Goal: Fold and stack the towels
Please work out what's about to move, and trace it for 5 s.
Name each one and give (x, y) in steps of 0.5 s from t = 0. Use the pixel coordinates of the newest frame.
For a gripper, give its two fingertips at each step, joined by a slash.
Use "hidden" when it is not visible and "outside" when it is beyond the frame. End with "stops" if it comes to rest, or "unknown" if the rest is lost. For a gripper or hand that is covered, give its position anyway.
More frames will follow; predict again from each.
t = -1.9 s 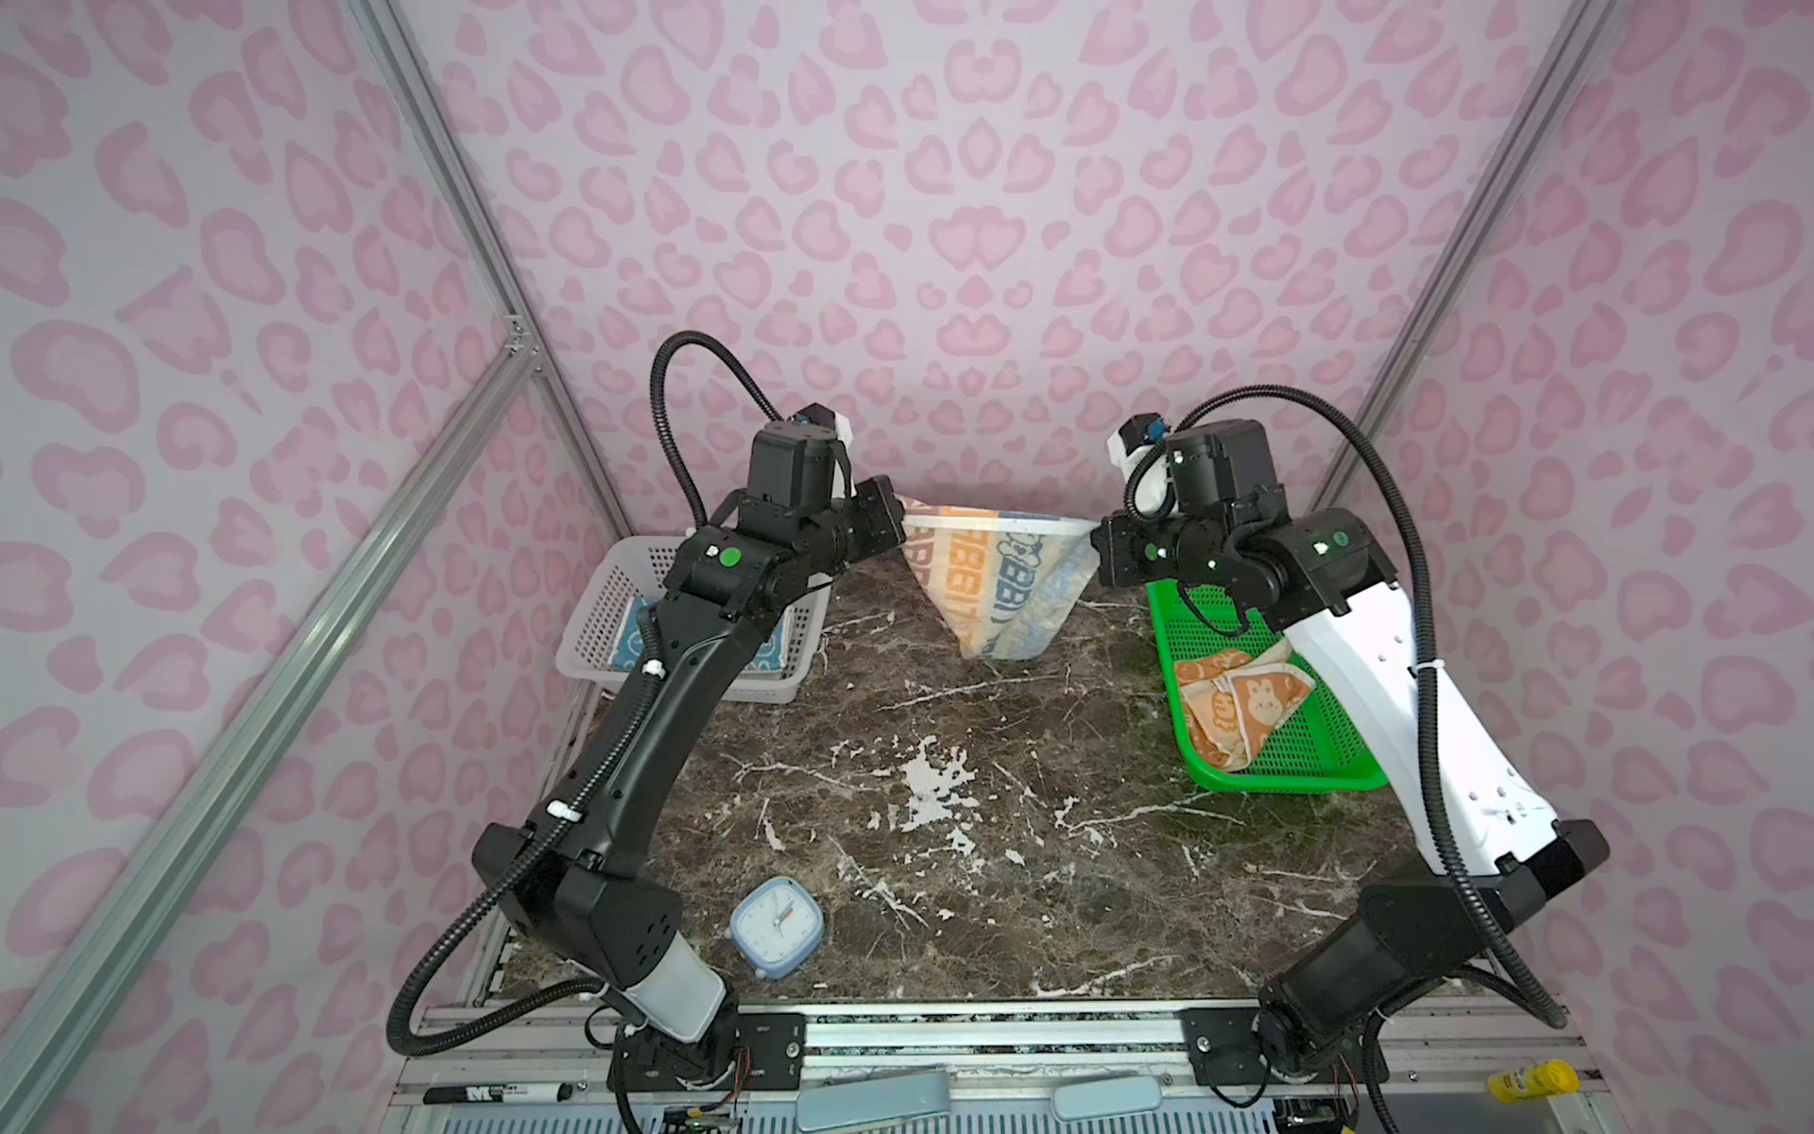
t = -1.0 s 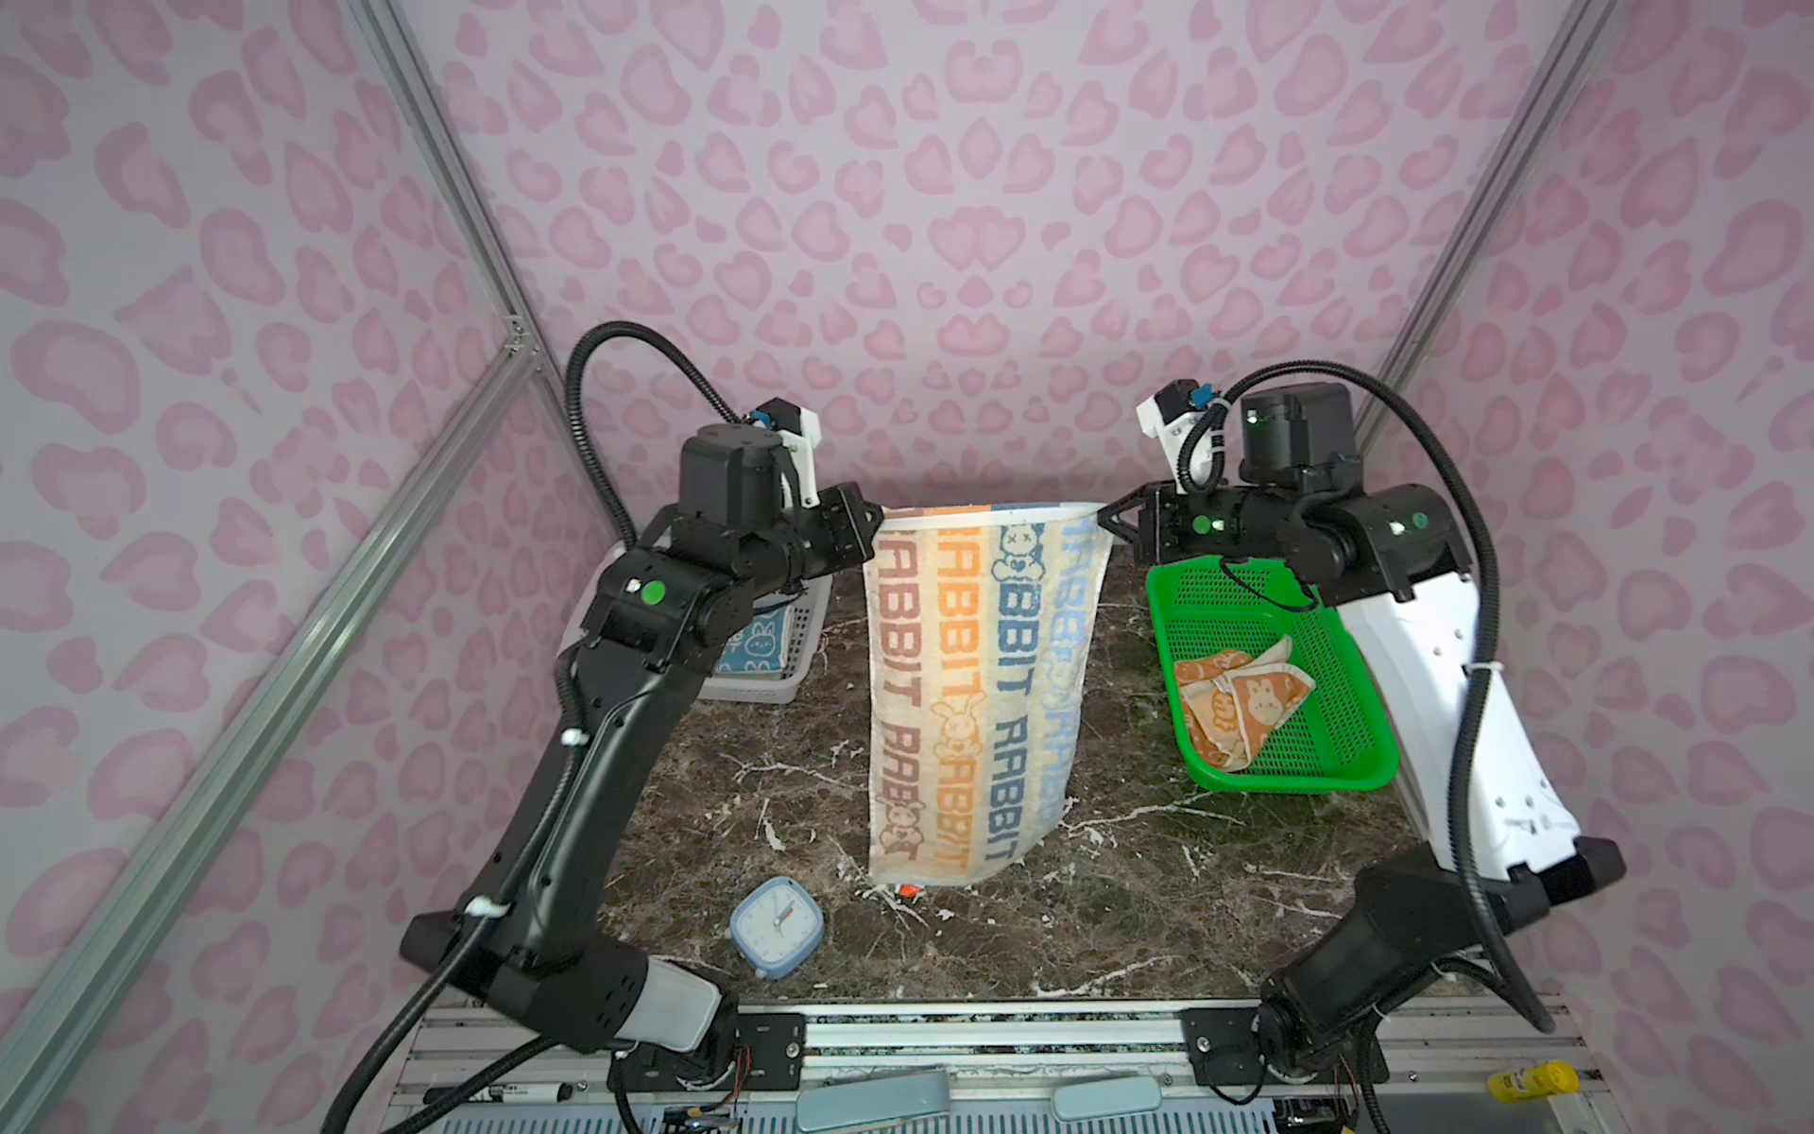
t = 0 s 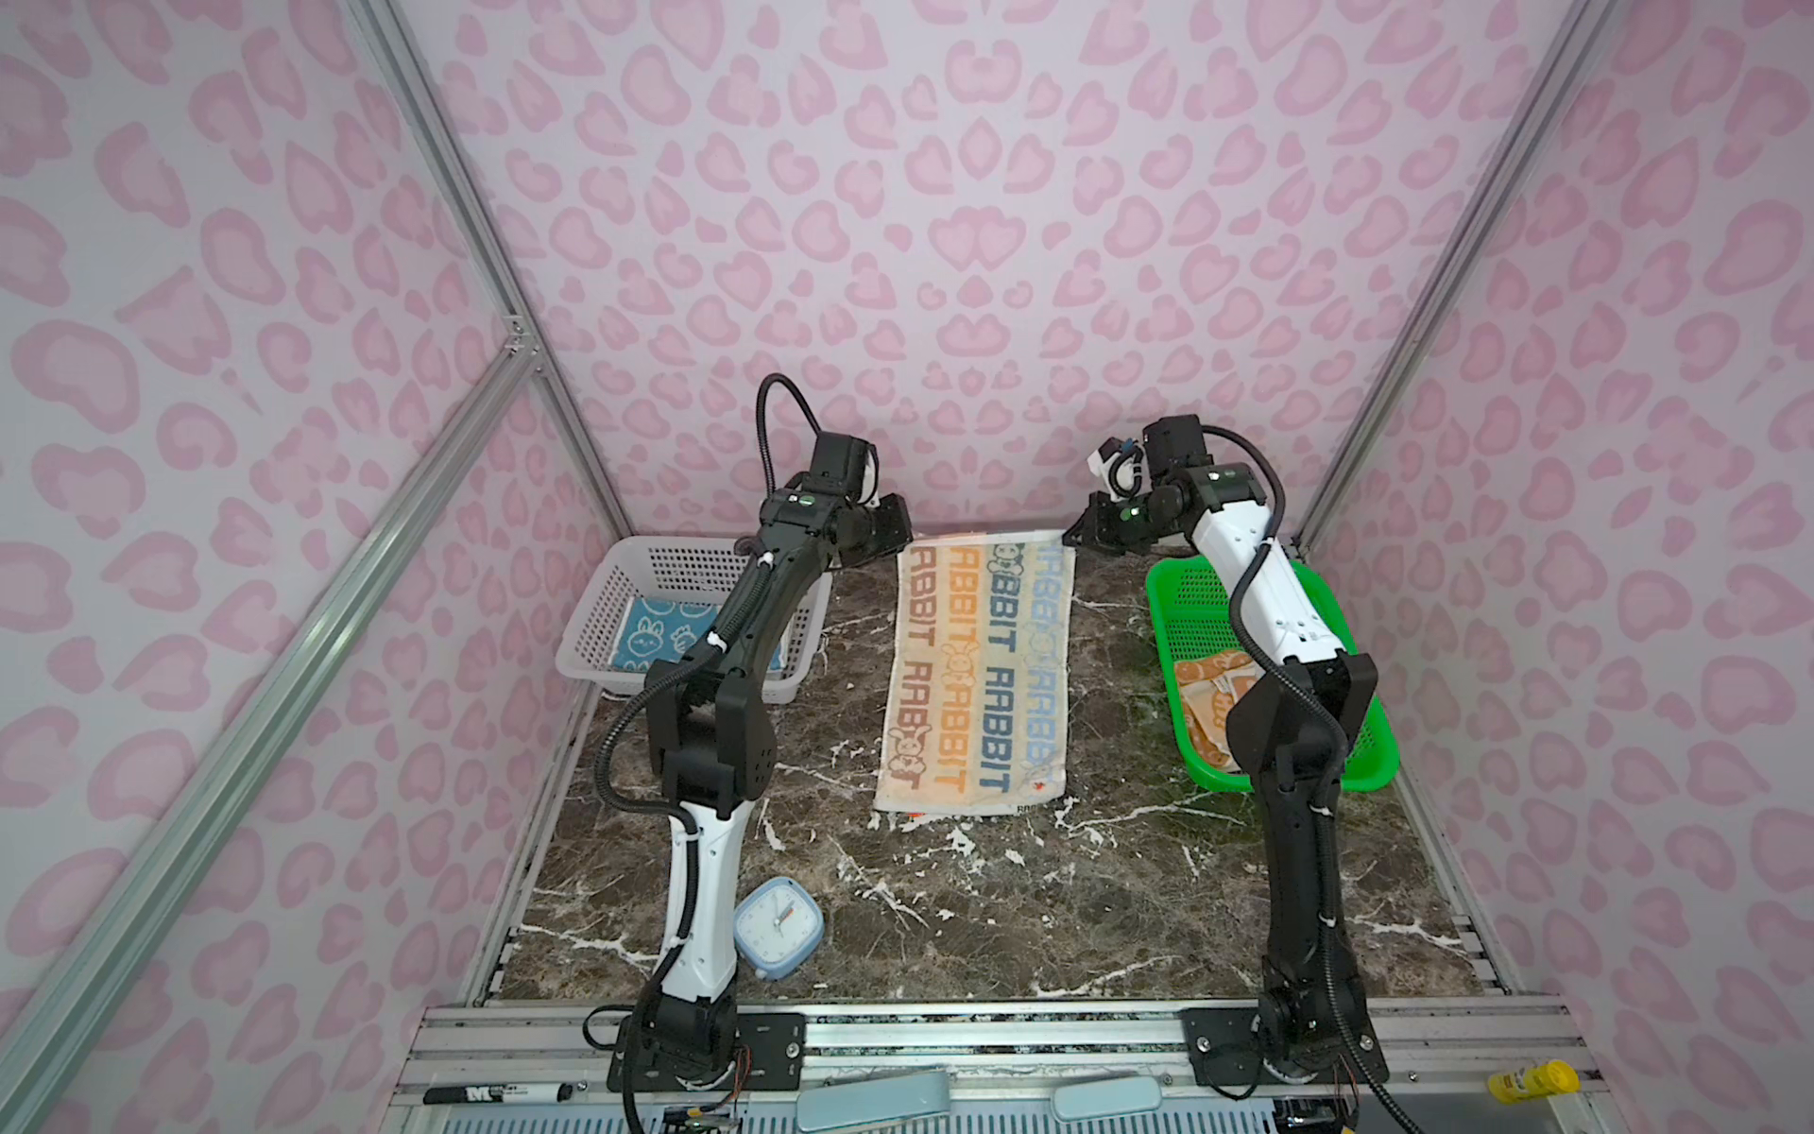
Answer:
striped RABBIT towel: (981, 675) (975, 669) (972, 663) (971, 670) (969, 692) (969, 729) stops
robot's left gripper: (902, 532)/(902, 532) (893, 526)/(894, 525) (888, 513)/(889, 513) (886, 515)/(887, 515) (886, 574)/(886, 574) (885, 693)/(885, 693) (888, 755)/(888, 755) (893, 768)/(893, 768) (891, 754)/(892, 754) (892, 788)/(892, 788) (895, 759)/(895, 759)
robot's right gripper: (1070, 539)/(1071, 539) (1063, 531)/(1064, 532) (1063, 528)/(1064, 529) (1060, 529)/(1062, 529) (1068, 584)/(1069, 585) (1065, 708)/(1067, 708) (1061, 763)/(1063, 763) (1063, 775)/(1064, 775) (1067, 760)/(1068, 760) (1062, 791)/(1063, 792) (1067, 766)/(1069, 766)

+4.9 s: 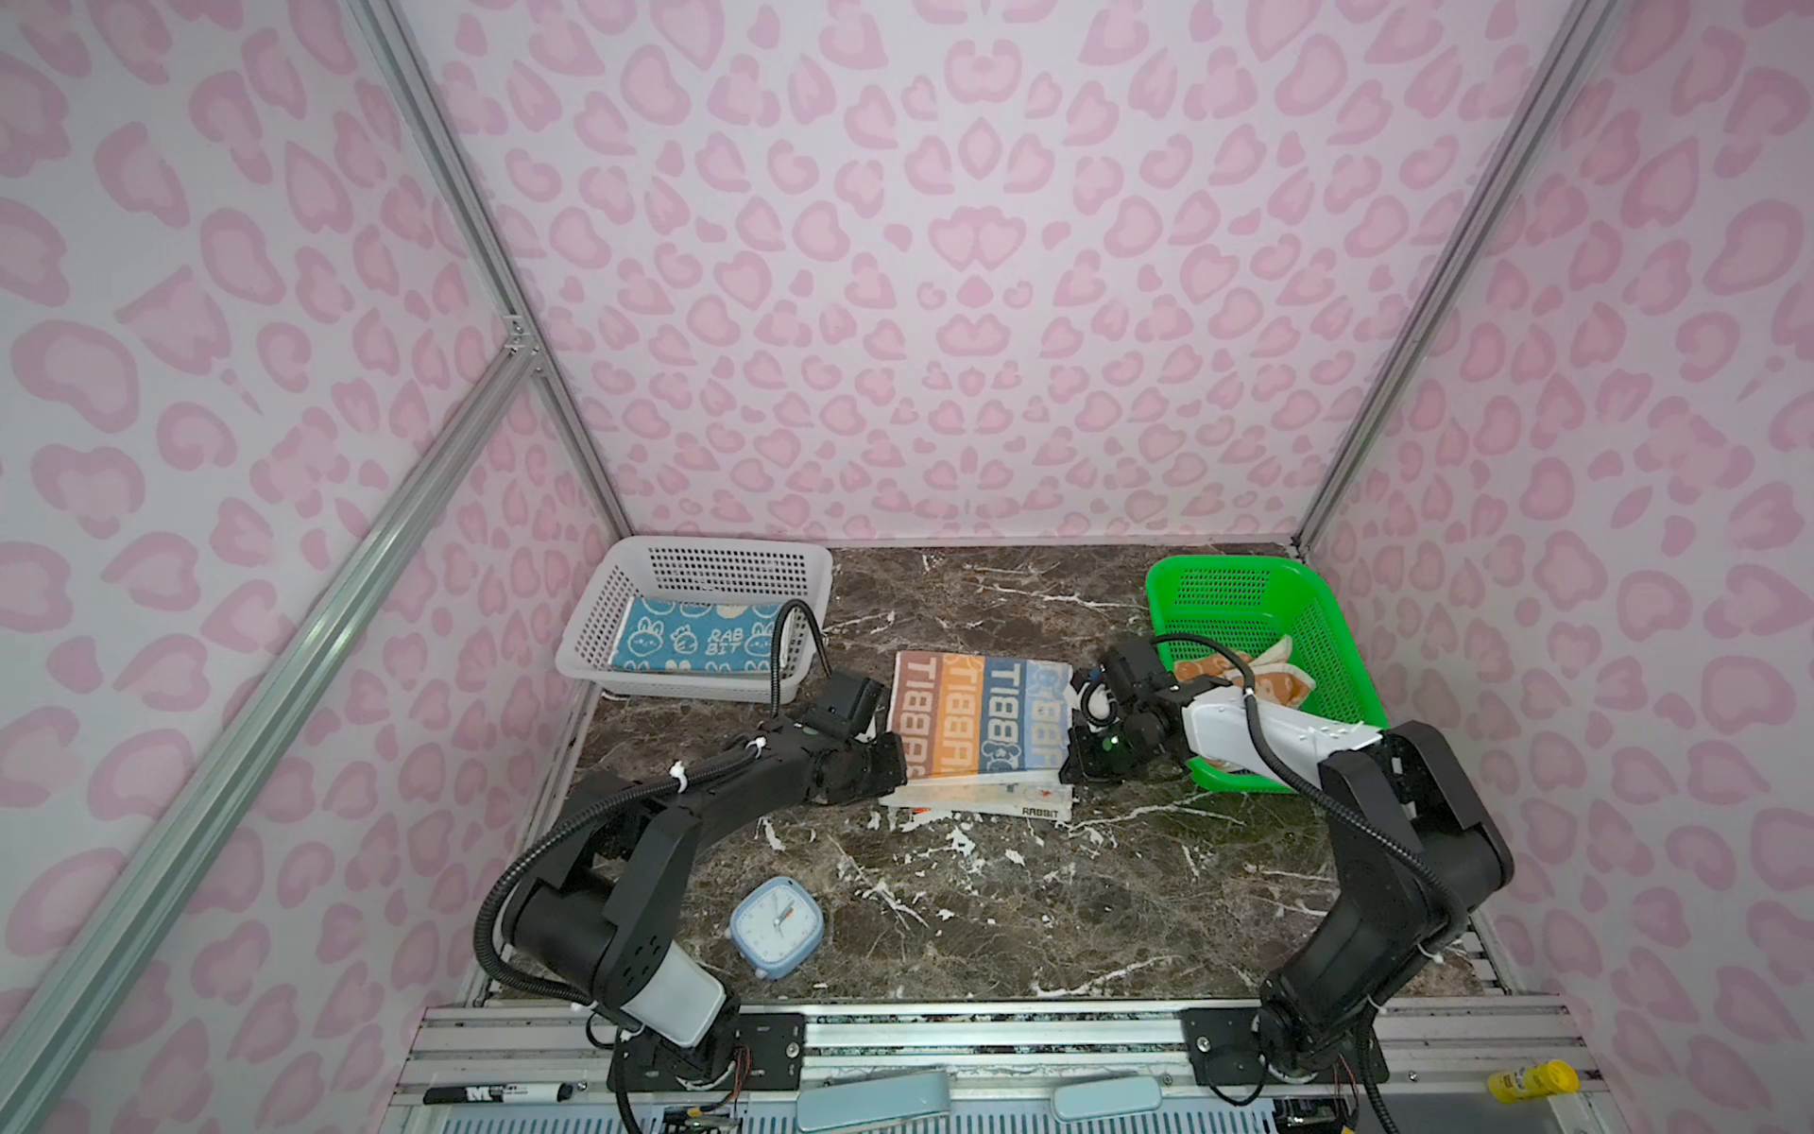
robot's left gripper: (894, 772)/(895, 772) (892, 773)/(892, 773) (882, 794)/(898, 790) (884, 763)/(923, 756) (900, 754)/(948, 739) (904, 775)/(953, 759) (915, 758)/(973, 744) (877, 681)/(934, 659) (908, 661)/(955, 630) (906, 665)/(952, 637) (895, 646)/(948, 630)
robot's right gripper: (1065, 778)/(1067, 778) (1068, 790)/(1069, 790) (1060, 801)/(1072, 800) (1054, 796)/(1090, 793) (1019, 795)/(1067, 803) (1015, 799)/(1059, 814) (1036, 765)/(1087, 775) (1055, 633)/(1101, 656) (1008, 620)/(1044, 652) (1025, 634)/(1062, 664) (1039, 628)/(1090, 638)

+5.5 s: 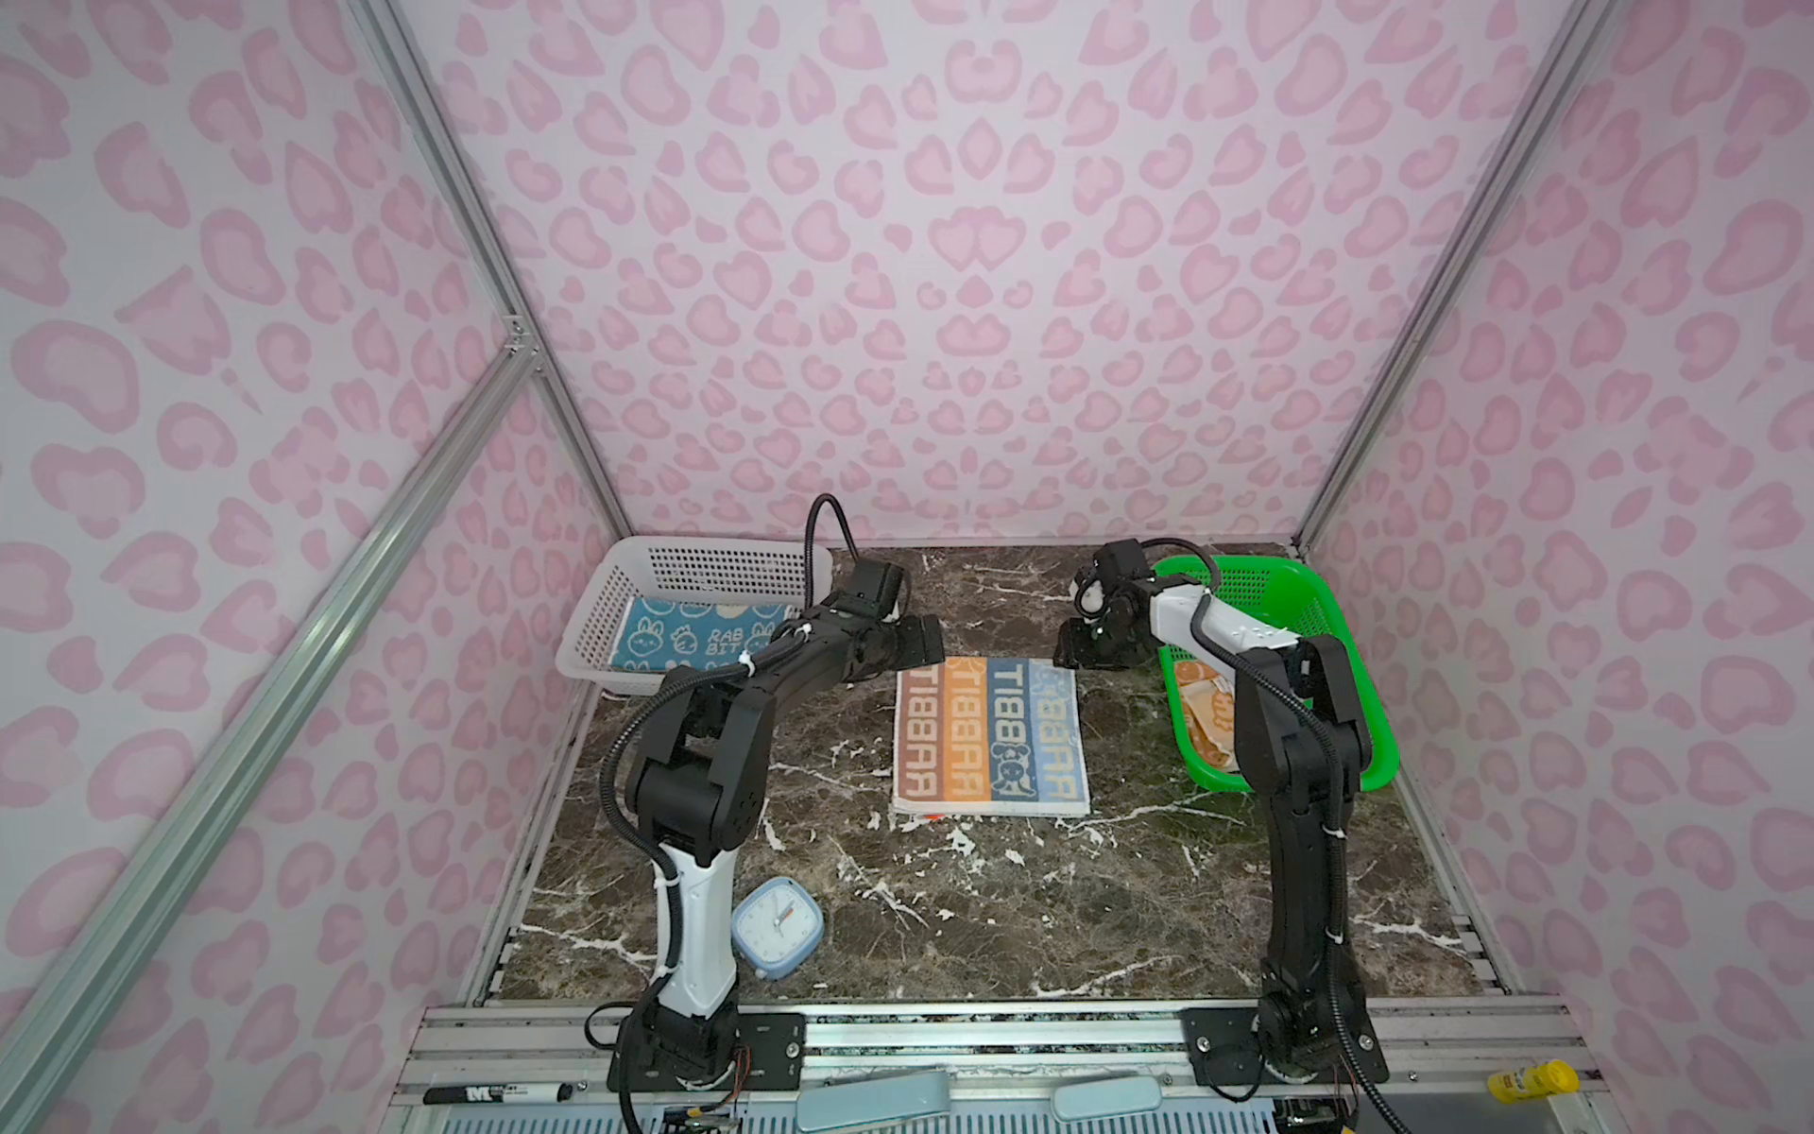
robot's left gripper: (885, 651)/(940, 640) (880, 653)/(935, 640) (886, 661)/(935, 651) (898, 658)/(921, 654) (907, 661)/(911, 660) (904, 653)/(904, 653) (897, 655)/(897, 655) (892, 723)/(892, 723) (896, 731)/(896, 731) (895, 697)/(895, 697) (894, 722)/(894, 722)
robot's right gripper: (1053, 661)/(1082, 663) (1058, 665)/(1072, 665) (1062, 668)/(1063, 669) (1062, 669)/(1063, 669) (1062, 669)/(1063, 669) (1068, 664)/(1069, 664) (1073, 665)/(1075, 665) (1078, 732)/(1080, 732) (1072, 742)/(1074, 742) (1082, 712)/(1084, 713) (1083, 743)/(1084, 743)

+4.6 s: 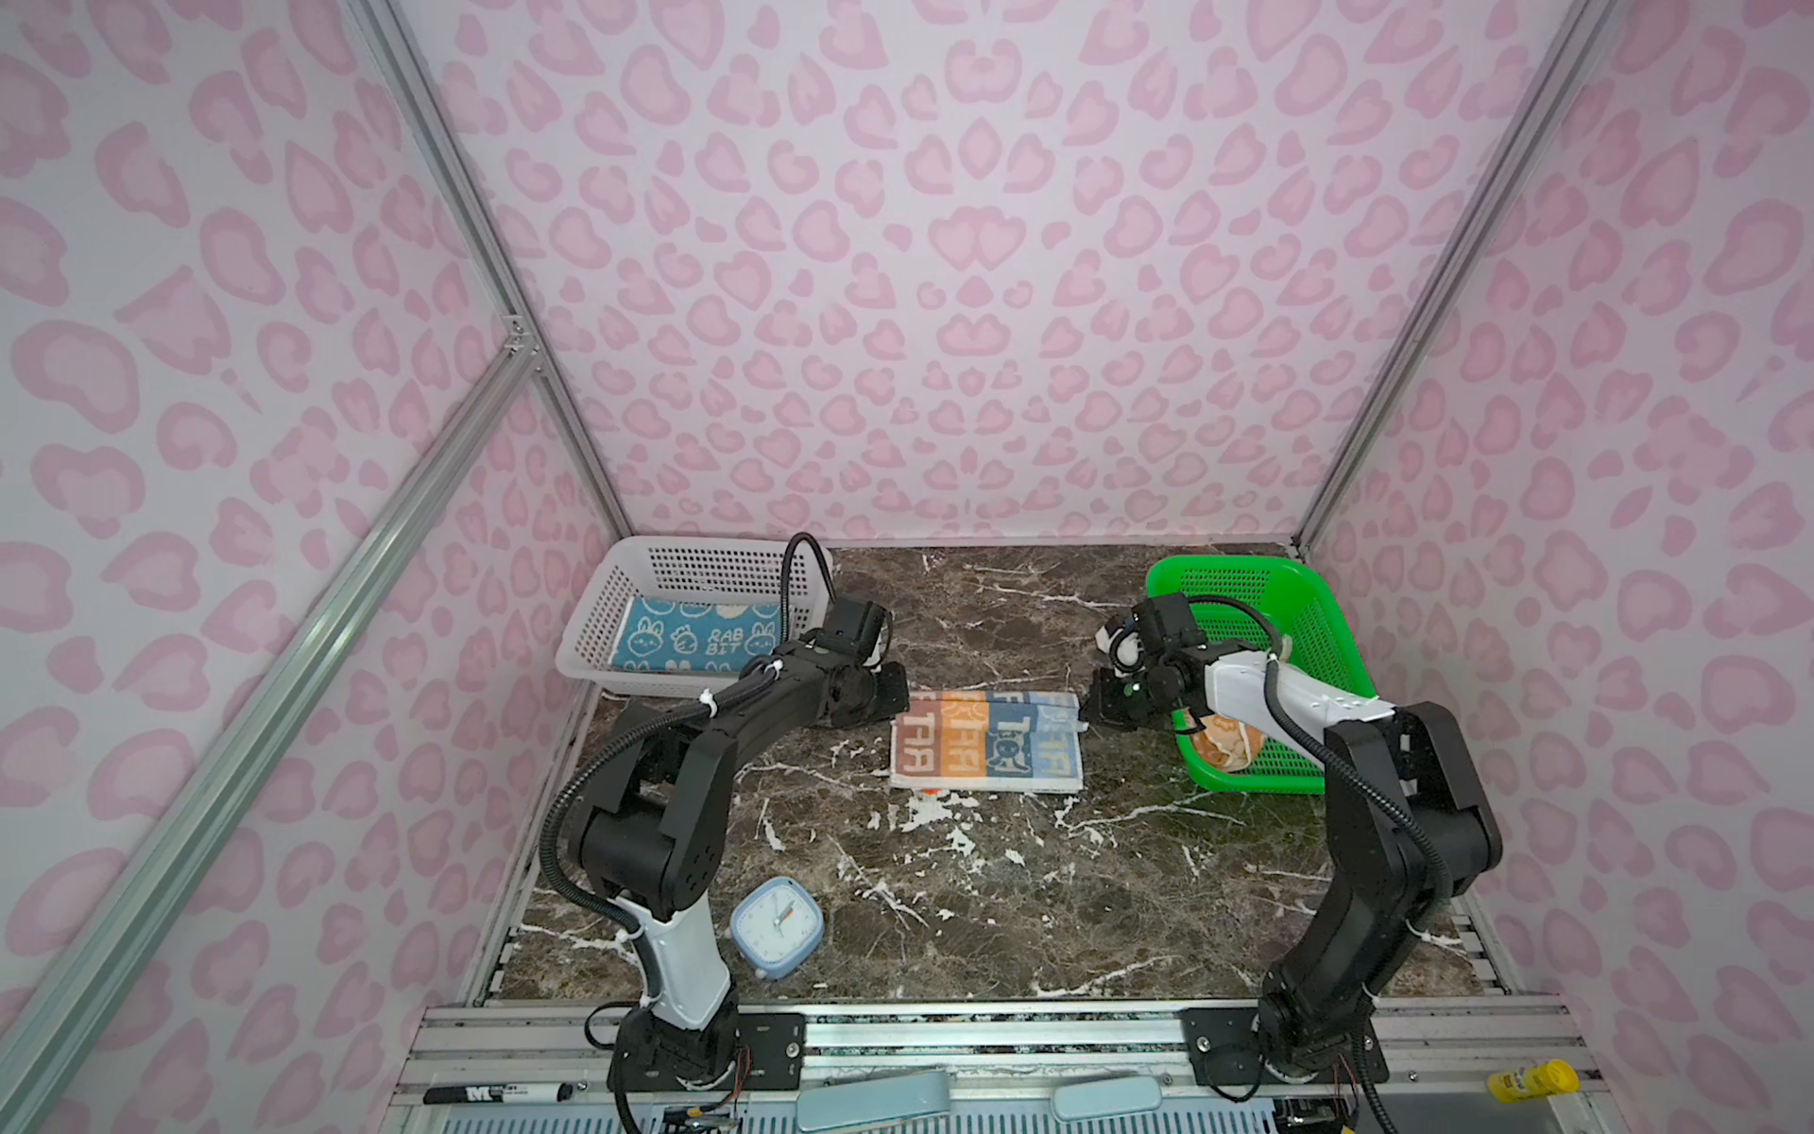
robot's left gripper: (894, 701)/(894, 701) (895, 726)/(895, 726) (897, 738)/(897, 738) (894, 736)/(894, 736) (881, 740)/(908, 734) (896, 717)/(950, 703) (904, 763)/(958, 750) (871, 751)/(933, 743) (876, 731)/(938, 726) (918, 745)/(960, 744) (932, 755)/(932, 755)
robot's right gripper: (1083, 716)/(1084, 716) (1082, 746)/(1084, 747) (1082, 752)/(1083, 752) (1080, 760)/(1081, 760) (1072, 756)/(1090, 759) (1030, 737)/(1072, 747) (1014, 772)/(1053, 783) (1024, 764)/(1068, 773) (1055, 746)/(1108, 758) (1048, 763)/(1098, 775) (1034, 763)/(1083, 774)

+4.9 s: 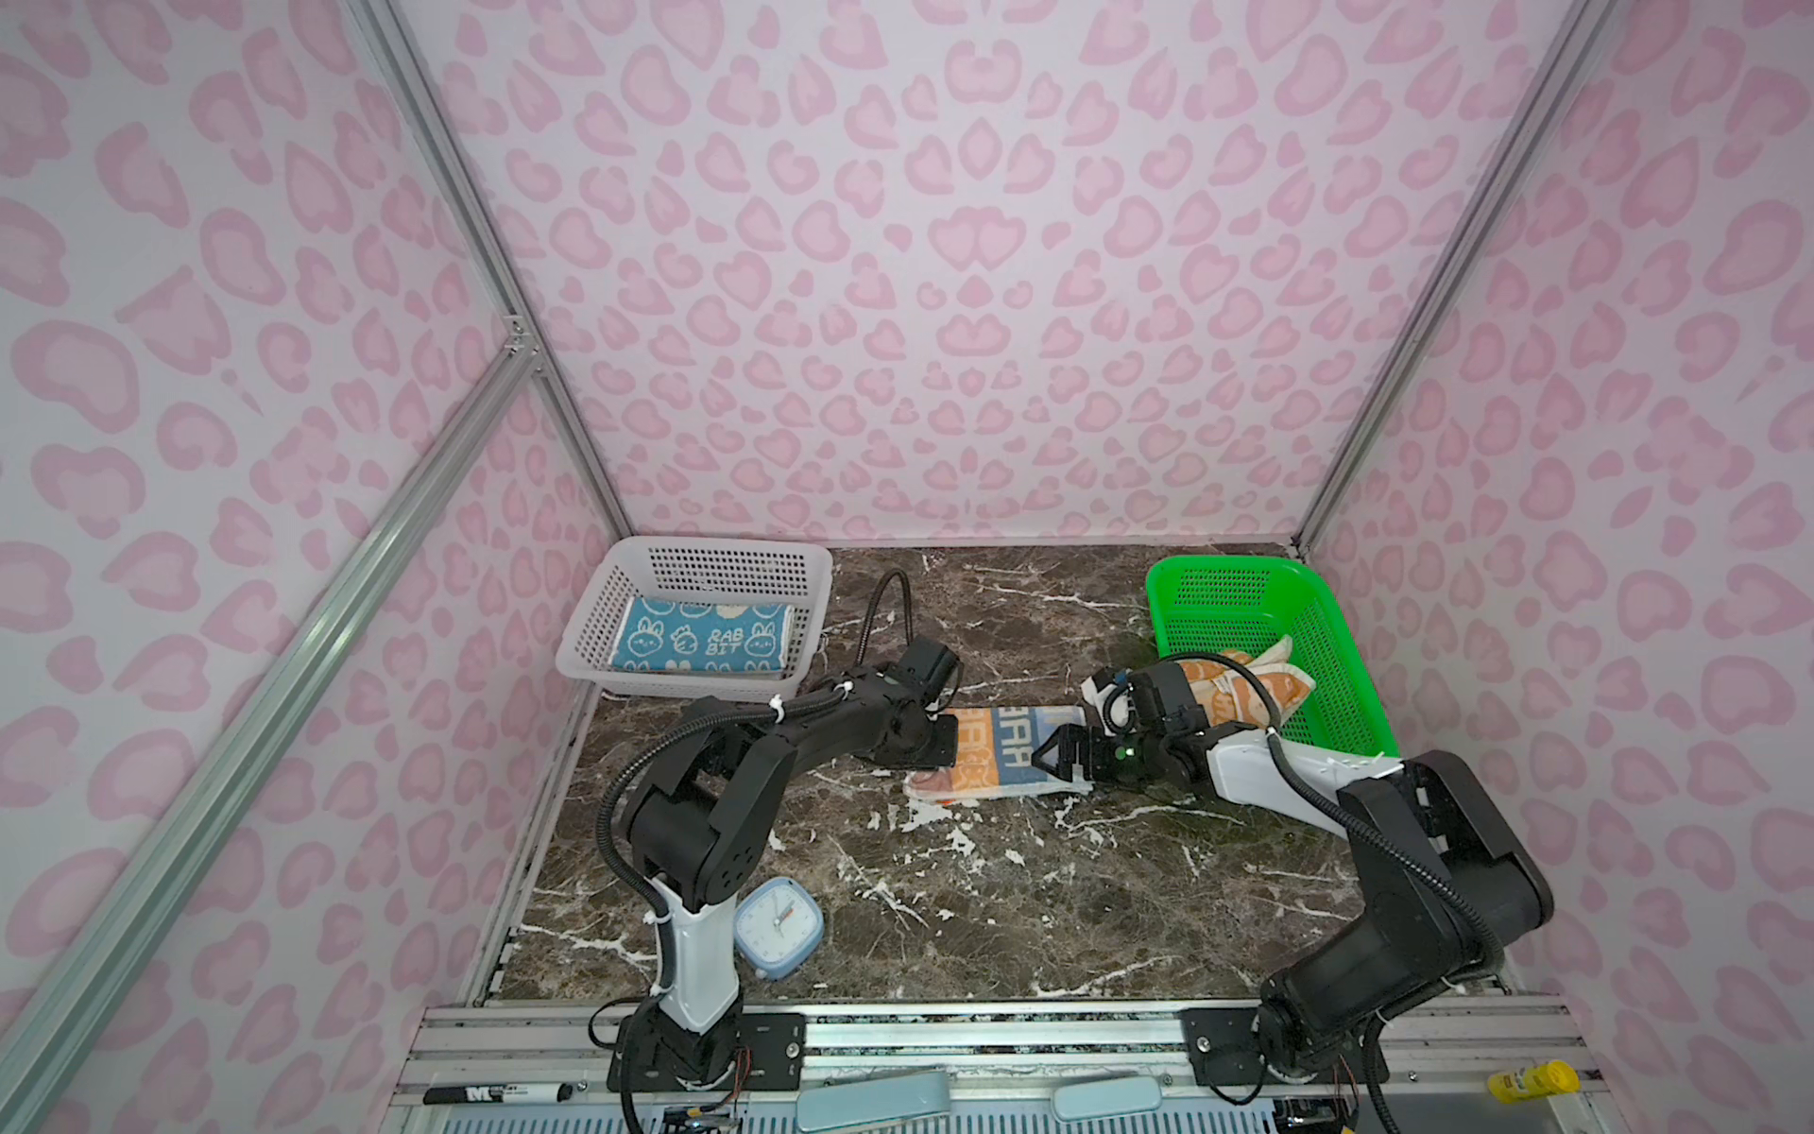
striped RABBIT towel: (998, 751) (952, 723) (836, 641) (800, 618) (768, 616) (739, 627) (730, 627) (724, 629) (715, 629) stops
robot's left gripper: (936, 754)/(939, 754) (890, 698)/(893, 698) (802, 608)/(805, 609) (732, 583)/(734, 584) (700, 595)/(702, 596) (681, 604)/(683, 604) (672, 595)/(673, 595) (662, 604)/(665, 604) (623, 570)/(688, 583) (856, 510)/(918, 544) (1025, 553)/(1082, 593)
robot's right gripper: (1033, 762)/(1082, 773) (1033, 744)/(1084, 755) (972, 698)/(1024, 698) (925, 677)/(978, 675) (904, 663)/(957, 662) (893, 662)/(946, 661) (894, 661)/(946, 662) (896, 660)/(946, 662) (924, 634)/(976, 636) (1162, 620)/(1228, 646) (1213, 691)/(1270, 730)

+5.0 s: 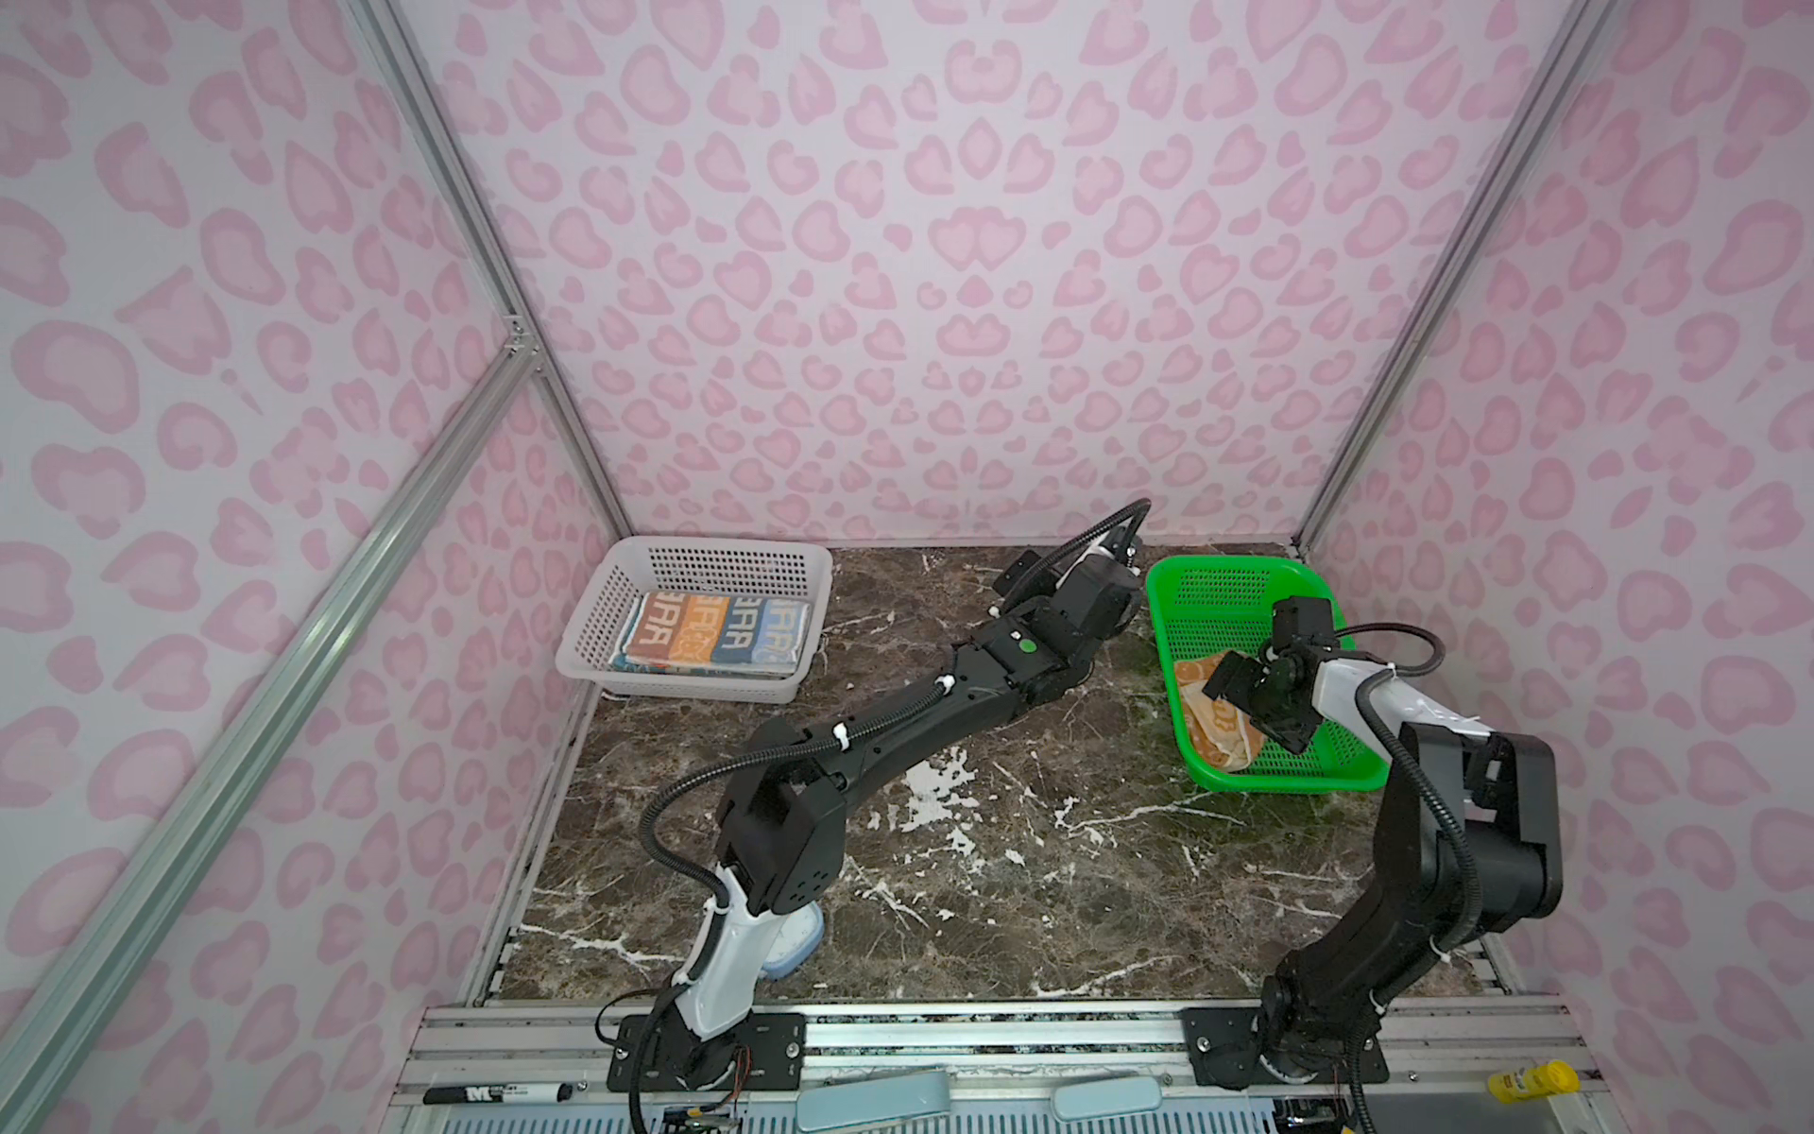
orange patterned towel: (1242, 700) (1237, 688) (1140, 645) (1014, 679) (997, 729) (999, 729) (997, 729) (991, 733) (983, 743) (967, 750) (952, 748)
robot's left gripper: (1025, 553)/(1082, 593) (1033, 600)/(1094, 637) (981, 601)/(1052, 628) (871, 676)/(945, 682) (889, 718)/(959, 722) (897, 730)/(966, 733) (900, 740)/(967, 744) (896, 750)/(963, 752) (929, 739)/(993, 736) (922, 725)/(983, 716) (889, 679)/(951, 670)
robot's right gripper: (1213, 691)/(1270, 730) (1244, 687)/(1247, 689) (1153, 587)/(1156, 588) (1014, 674)/(1060, 679) (1031, 721)/(1074, 727) (1053, 667)/(1099, 681) (1049, 719)/(1052, 720) (1060, 682)/(1099, 692) (1052, 696)/(1062, 699) (1045, 729)/(1047, 729) (1017, 778)/(1038, 777)

